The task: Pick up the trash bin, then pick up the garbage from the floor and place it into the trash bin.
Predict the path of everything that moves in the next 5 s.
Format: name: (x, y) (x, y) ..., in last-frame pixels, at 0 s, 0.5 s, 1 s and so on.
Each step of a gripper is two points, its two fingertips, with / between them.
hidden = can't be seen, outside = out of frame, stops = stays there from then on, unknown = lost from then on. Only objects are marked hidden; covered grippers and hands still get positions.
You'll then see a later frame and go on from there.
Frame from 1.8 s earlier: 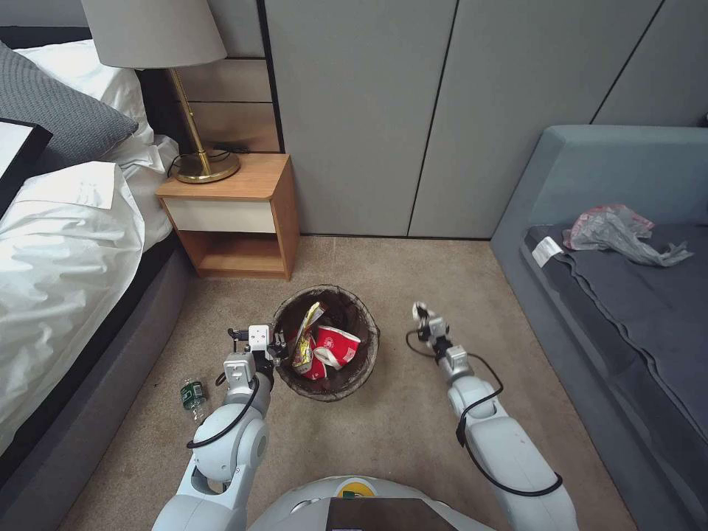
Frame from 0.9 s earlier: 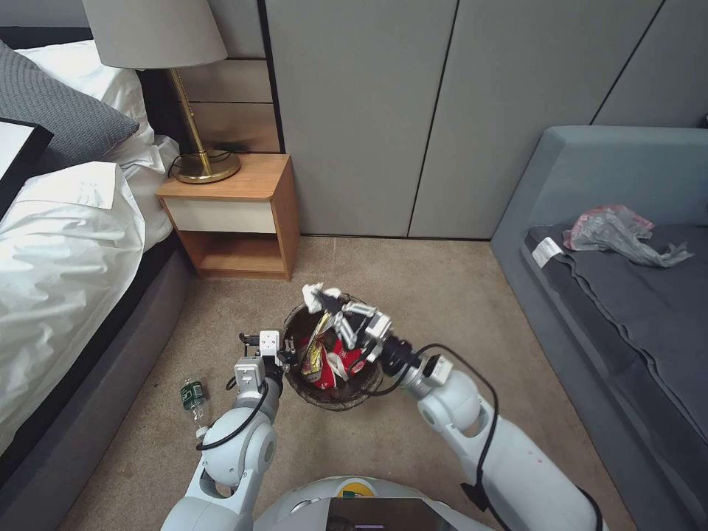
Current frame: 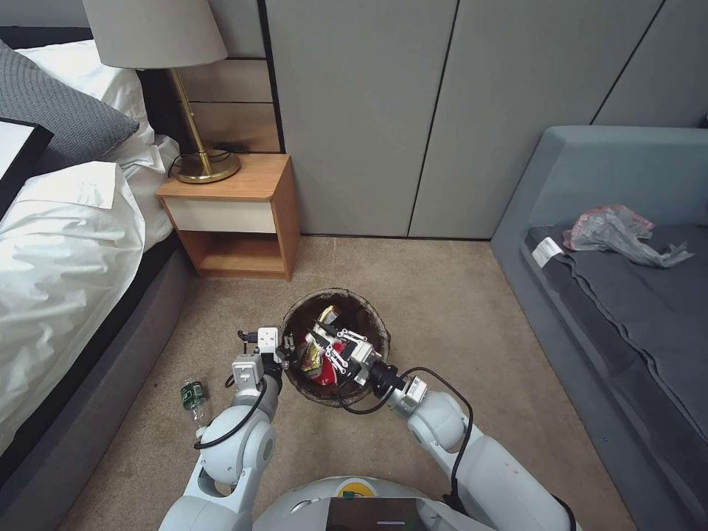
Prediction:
brown round trash bin: (335, 347) (335, 348) (331, 348) (329, 346) (329, 344) (330, 343) (330, 343) (330, 344) (333, 352) (342, 367) (343, 371)
crumpled white tissue: (317, 337) (332, 371) (331, 370) (329, 367) (329, 364) (330, 363) (330, 363) (330, 364) (335, 373) (344, 390) (344, 395)
plastic bottle with green label: (194, 398) (194, 398) (194, 398) (194, 398) (200, 394) (214, 385) hidden hidden hidden (412, 353) (454, 375)
small red candy wrapper: hidden hidden hidden hidden hidden hidden hidden (304, 489) (327, 481) (355, 478) (378, 482)
crushed red paper cup: (336, 358) (337, 358) (337, 356) (338, 354) (339, 352) (340, 351) (340, 351) (340, 352) (345, 361) (356, 377) (356, 380)
gold foil wrapper: (316, 342) (316, 342) (314, 341) (311, 340) (312, 338) (312, 336) (312, 337) (312, 337) (316, 345) (325, 358) (325, 362)
robot's left gripper: (292, 323)/(292, 323) (292, 324)/(292, 324) (289, 326)/(289, 326) (286, 324)/(286, 324) (286, 323)/(286, 323) (286, 320)/(286, 320) (285, 320)/(285, 320) (286, 321)/(286, 321) (287, 322)/(287, 322) (291, 329)/(291, 329) (299, 341)/(299, 341)
robot's right gripper: (314, 323)/(308, 332) (322, 314)/(300, 343) (381, 265)/(340, 289) (467, 306)/(423, 310) (465, 305)/(421, 309) (467, 299)/(423, 303) (461, 298)/(418, 302) (460, 296)/(417, 301) (459, 294)/(416, 300) stops

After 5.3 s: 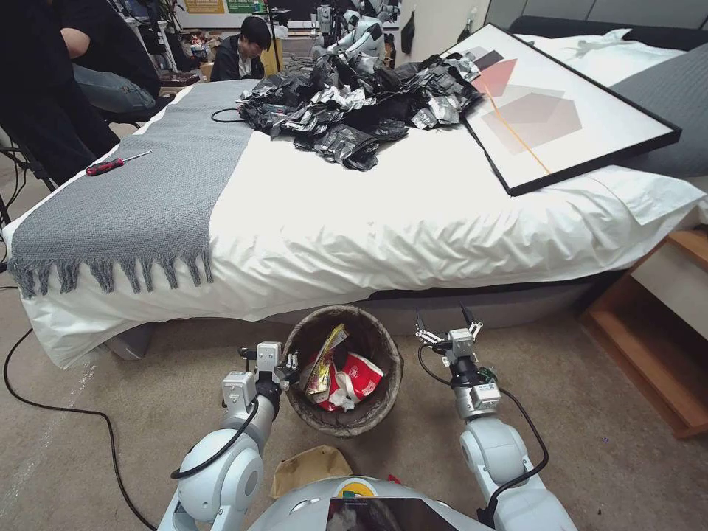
plastic bottle with green label: (473, 386) (473, 386) (473, 386) (473, 386) (473, 386) (476, 383) (475, 380) (456, 347) (434, 306) (373, 326) (350, 339)
robot's right gripper: (458, 298)/(416, 304) (476, 313)/(434, 314) (484, 352)/(445, 345) (487, 382)/(451, 372) (494, 382)/(458, 372) (494, 381)/(466, 373) (480, 387)/(468, 384) (490, 366)/(478, 364) (423, 301)/(411, 309) (351, 323)/(341, 337) (347, 337)/(337, 349)

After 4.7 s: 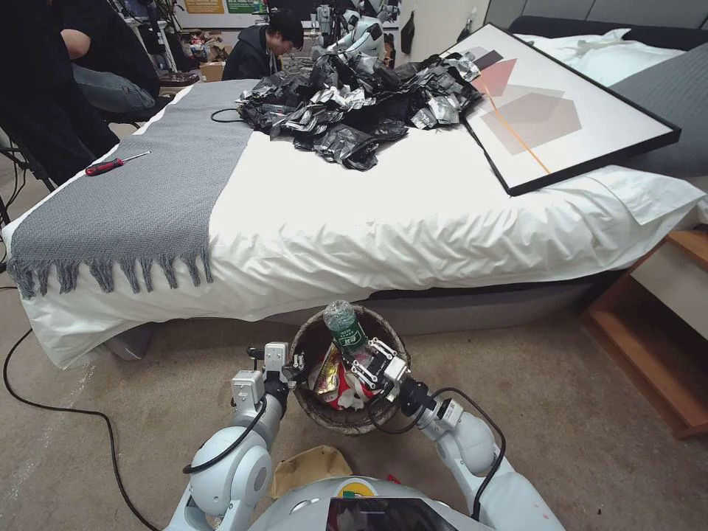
crumpled white tissue: (353, 393) (344, 393) (348, 393) (352, 393) (345, 390) (342, 388) (338, 387) (338, 386) (340, 385) stops
plastic bottle with green label: (348, 334) (351, 342) (343, 358) (335, 374) (332, 371) (329, 369) (326, 368) stops
small red candy wrapper: (389, 486) (389, 486) (389, 486) (389, 486) (389, 486) (389, 486) (390, 481) (387, 449) (384, 432) (384, 434) (391, 437)
crushed red paper cup: (361, 377) (355, 378) (357, 376) (358, 373) (356, 372) (353, 371) (351, 369) (351, 368) stops
gold foil wrapper: (331, 363) (325, 365) (329, 360) (333, 355) (329, 354) (325, 353) (323, 351) (323, 351) stops
robot's right gripper: (345, 331)/(335, 343) (348, 340)/(337, 354) (360, 333)/(334, 366) (362, 323)/(333, 361) (448, 285)/(402, 299) (491, 327)/(444, 328) (484, 325)/(439, 326) (483, 323)/(437, 325) (484, 318)/(438, 320) stops

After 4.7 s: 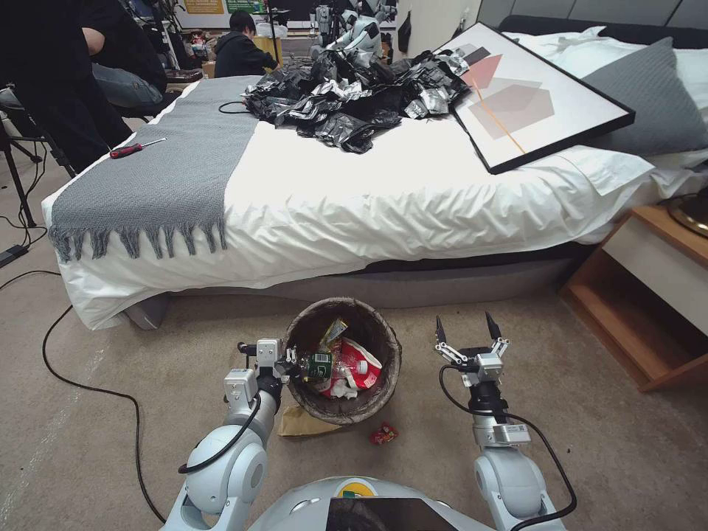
small red candy wrapper: (384, 434) (396, 439) (409, 444) stops
robot's right gripper: (485, 312)/(438, 316) (485, 313)/(438, 317) (479, 327)/(435, 333) (469, 379)/(431, 388) (465, 405)/(430, 417) (442, 404)/(412, 424) (433, 409)/(407, 434) (434, 424)/(411, 453) (426, 428)/(403, 458) (420, 426)/(398, 457) (419, 422)/(406, 462)

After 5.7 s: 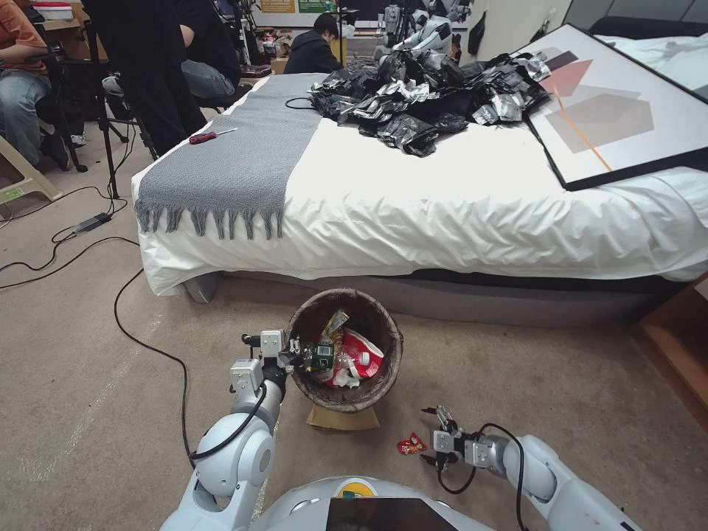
robot's right gripper: (422, 413)/(421, 457) (415, 406)/(418, 449) (405, 403)/(409, 446) (395, 404)/(399, 448) (395, 422)/(400, 468) (404, 421)/(408, 466) (403, 419)/(407, 464) (403, 420)/(407, 464) (404, 424)/(407, 464) (409, 444)/(410, 461) (412, 451)/(412, 451)

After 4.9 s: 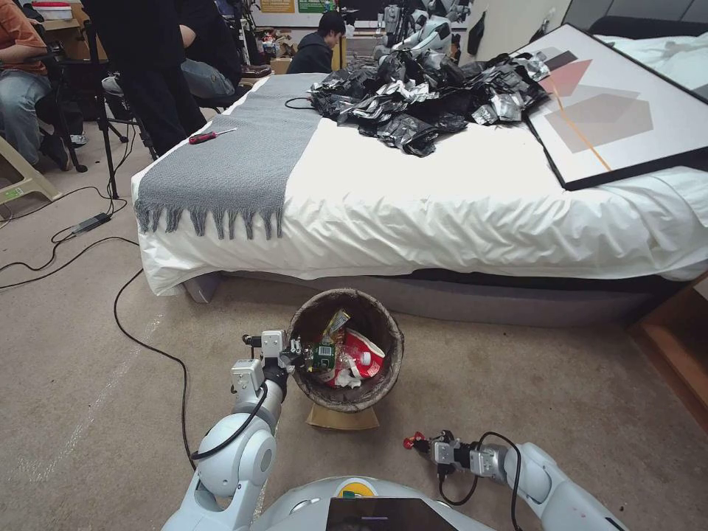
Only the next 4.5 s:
small red candy wrapper: (415, 440) (419, 429) (426, 400) (428, 364) (413, 304) (357, 305) (342, 332) (341, 356) (342, 374) (340, 376)
robot's right gripper: (411, 453)/(411, 453) (419, 442)/(419, 442) (412, 426)/(412, 426) (416, 398)/(416, 398) (441, 321)/(441, 321) (353, 310)/(352, 310) (332, 346)/(332, 346) (344, 345)/(338, 354) (355, 331)/(333, 363) (402, 257)/(359, 292)

